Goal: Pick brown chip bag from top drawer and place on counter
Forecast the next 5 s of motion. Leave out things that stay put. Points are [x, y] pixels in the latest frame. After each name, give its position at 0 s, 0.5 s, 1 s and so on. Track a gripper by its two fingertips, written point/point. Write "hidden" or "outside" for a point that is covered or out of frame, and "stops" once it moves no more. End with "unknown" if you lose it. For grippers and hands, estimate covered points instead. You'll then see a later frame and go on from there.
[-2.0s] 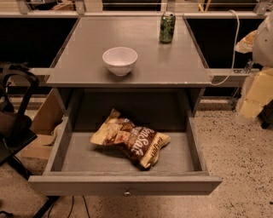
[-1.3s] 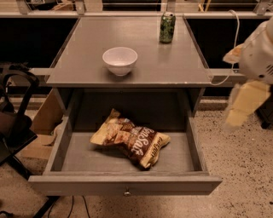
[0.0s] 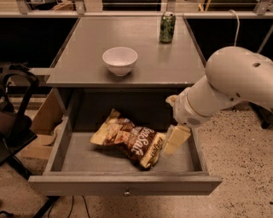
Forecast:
brown chip bag: [130, 139] [130, 139] [130, 139] [130, 139] [130, 138] [129, 137] [124, 135] [117, 131] [117, 114] [116, 80] [111, 56]
robot gripper: [166, 155]/[166, 100] [150, 156]/[154, 106] [134, 155]/[140, 110] [127, 154]/[133, 116] [127, 149]/[131, 126] [126, 144]/[129, 133] [122, 141]/[124, 132] [121, 135]/[123, 127] [126, 118]/[128, 109] [127, 79]/[128, 70] [125, 53]/[125, 43]

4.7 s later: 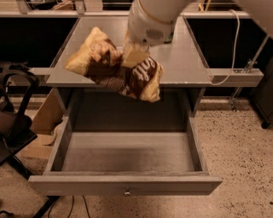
brown chip bag: [116, 68] [109, 49] [103, 31] [102, 23] [102, 6] [93, 1] [94, 0] [97, 0] [97, 0] [98, 0] [93, 22]
robot gripper: [128, 66]/[128, 57] [124, 46]/[124, 36] [120, 26]/[120, 16] [117, 19]/[118, 11] [113, 3]/[113, 0] outside outside outside outside outside outside

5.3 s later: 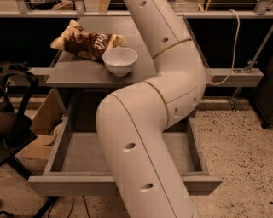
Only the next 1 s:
robot gripper: [120, 0]/[103, 12] [125, 0]/[108, 10] [141, 0]/[125, 3]

